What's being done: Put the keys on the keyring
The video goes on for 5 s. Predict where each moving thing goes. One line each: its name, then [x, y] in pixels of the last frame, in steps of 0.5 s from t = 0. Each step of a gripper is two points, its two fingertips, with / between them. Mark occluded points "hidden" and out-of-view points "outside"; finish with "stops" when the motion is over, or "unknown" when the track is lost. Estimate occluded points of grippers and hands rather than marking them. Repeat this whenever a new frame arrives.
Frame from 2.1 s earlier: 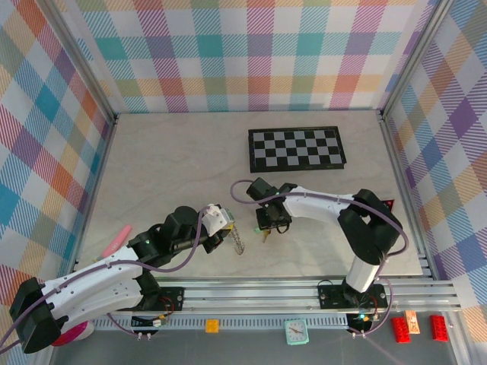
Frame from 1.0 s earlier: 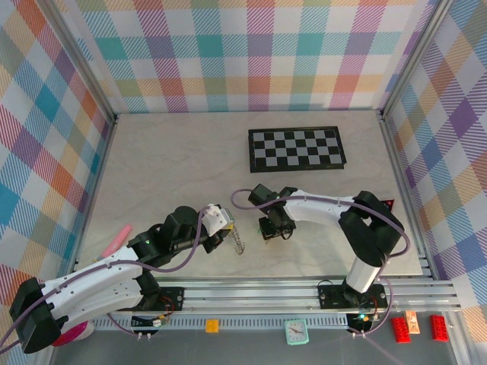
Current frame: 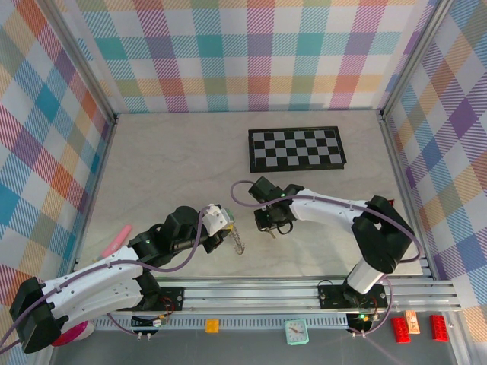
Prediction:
key with green tag: [269, 230] [268, 229] [268, 229] [271, 229] [273, 229] [273, 229] [273, 229] [273, 229] [274, 229] [277, 229] [279, 228]
robot's right gripper: [262, 224]/[270, 222] [264, 226]/[274, 223] [260, 224]/[270, 221] [266, 226]/[273, 223] [266, 225]/[275, 222] [266, 223]/[275, 221] [267, 226]/[275, 223] [266, 225]/[275, 222] [267, 225]/[274, 223] [273, 224]/[277, 223] [276, 223]/[277, 222]

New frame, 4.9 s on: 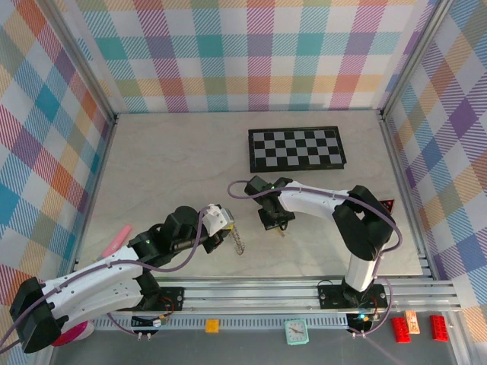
key with green tag: [279, 228] [280, 228] [280, 227] [280, 227] [280, 226] [269, 220] [257, 214] [248, 218] [246, 221] stops
robot's right gripper: [275, 223]/[277, 222] [276, 223]/[277, 223] [275, 223]/[278, 222] [276, 223]/[278, 223] [276, 220]/[277, 220] [260, 210]/[261, 210] [250, 216]/[250, 216] [245, 224]/[245, 223] stops

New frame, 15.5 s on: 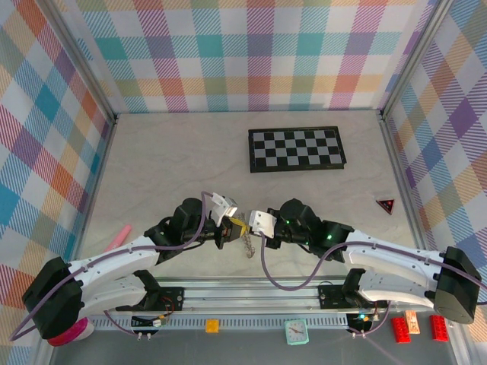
robot's right gripper: [249, 227]/[249, 226] [249, 223]/[249, 223] [248, 223]/[248, 223] [247, 226]/[247, 225] [246, 228]/[246, 228] [245, 229]/[245, 229] [244, 230]/[244, 230] [244, 232]/[244, 231] [245, 233]/[245, 233] [245, 237]/[245, 236] [255, 232]/[256, 232]

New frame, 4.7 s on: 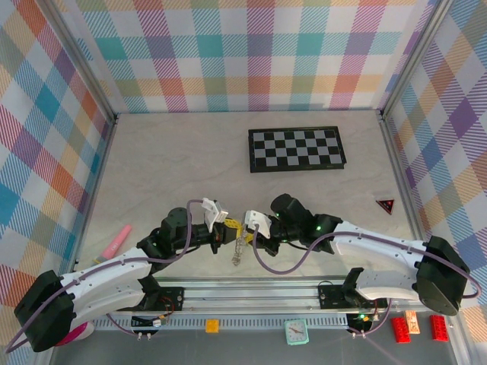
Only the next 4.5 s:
large metal keyring: [240, 240] [234, 232] [228, 225] [178, 197] [161, 192] [158, 196] [155, 200] [165, 201] [179, 202] [206, 207]
key with green tag: hidden hidden hidden [180, 236] [180, 236] [180, 236] [180, 236] [201, 236] [226, 236] [247, 232]
robot's left gripper: [242, 227]/[242, 227] [241, 225]/[241, 225] [225, 208]/[225, 208] [164, 183]/[164, 183] [144, 183]/[144, 183] [136, 184]/[136, 184] [136, 184]/[136, 184] [136, 184]/[136, 184] [161, 185]/[161, 185] [211, 200]/[211, 200]
robot's right gripper: [247, 240]/[247, 239] [265, 227]/[266, 227] [264, 225]/[275, 220] [227, 230]/[238, 229] [193, 234]/[201, 236] [182, 232]/[188, 235] [179, 233]/[184, 235] [182, 235]/[183, 235] [220, 235]/[220, 235] [246, 228]/[246, 227]

